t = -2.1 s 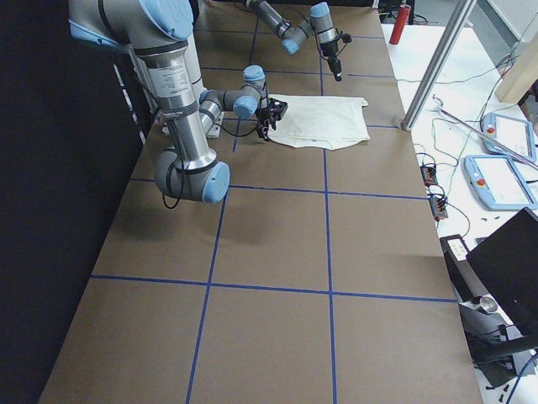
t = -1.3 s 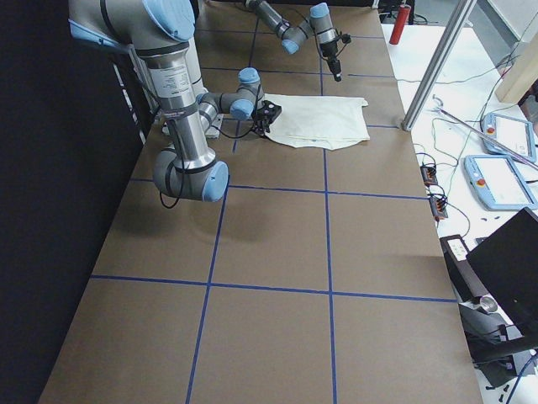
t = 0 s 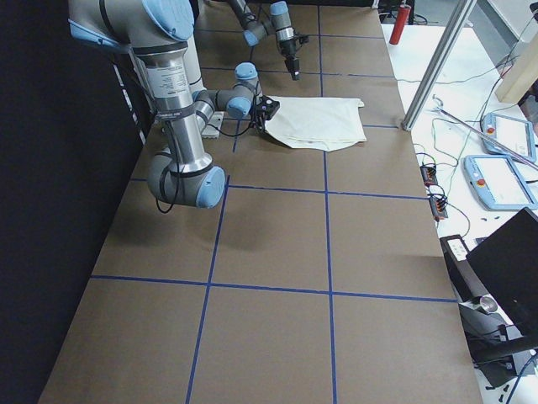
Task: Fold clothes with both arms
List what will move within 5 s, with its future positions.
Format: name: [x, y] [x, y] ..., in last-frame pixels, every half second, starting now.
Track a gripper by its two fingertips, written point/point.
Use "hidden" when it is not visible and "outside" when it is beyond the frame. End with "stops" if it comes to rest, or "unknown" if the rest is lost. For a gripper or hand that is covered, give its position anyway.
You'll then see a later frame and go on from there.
white cloth: [314, 122] [314, 122] [314, 122] [314, 122] [314, 122] [307, 122] [298, 123] [292, 123] [297, 125] [301, 127] [303, 128]
robot's left gripper: [295, 81]/[298, 81] [267, 91]/[269, 91] [261, 96]/[264, 97] [260, 97]/[263, 99] [260, 99]/[262, 100] [261, 94]/[261, 94] [256, 81]/[256, 81] [253, 74]/[254, 74] [286, 82]/[286, 82] [315, 89]/[315, 89] [322, 95]/[322, 95]
robot's right gripper: [264, 130]/[263, 130] [263, 130]/[263, 130] [263, 128]/[263, 129] [263, 128]/[263, 128] [263, 129]/[263, 129] [262, 127]/[262, 127] [249, 116]/[249, 117] [245, 107]/[245, 107] [279, 117]/[278, 117] [309, 127]/[309, 127] [317, 137]/[316, 137]

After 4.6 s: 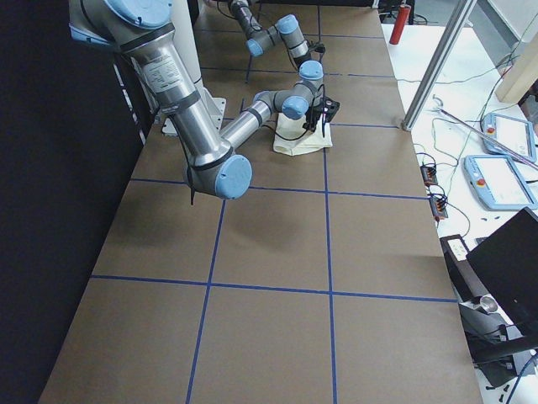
robot's left gripper: [317, 91]/[317, 91] [325, 93]/[325, 93] [317, 88]/[317, 88] [310, 96]/[310, 96] [302, 102]/[302, 102] [286, 106]/[286, 106] [274, 103]/[274, 103] [273, 93]/[273, 93] [288, 100]/[288, 100] [284, 109]/[284, 109] [282, 105]/[282, 105]
robot's right gripper: [313, 130]/[313, 131] [317, 138]/[316, 138] [317, 139]/[317, 140] [318, 138]/[317, 139] [318, 138]/[317, 138] [318, 137]/[318, 138] [318, 137]/[318, 137] [321, 133]/[320, 135] [328, 118]/[320, 132] stops

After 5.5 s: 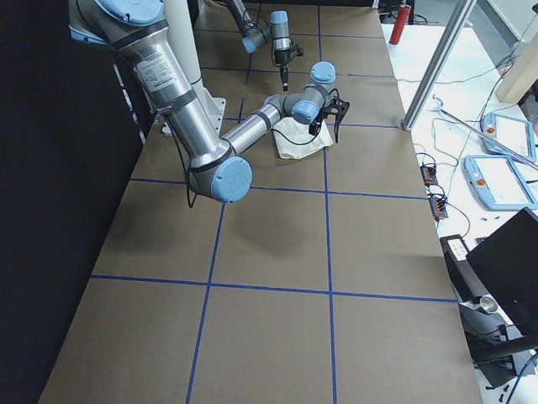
robot's left gripper: [286, 92]/[286, 92] [301, 55]/[301, 55] [319, 8]/[319, 8] outside outside outside/[299, 6] outside/[297, 3] stops
robot's right gripper: [324, 119]/[315, 135] [323, 153]/[318, 172] [324, 202]/[325, 226] [313, 228]/[316, 255] [300, 243]/[301, 270] [297, 249]/[297, 277] [298, 252]/[297, 280] [298, 251]/[297, 280] [299, 247]/[299, 275] stops

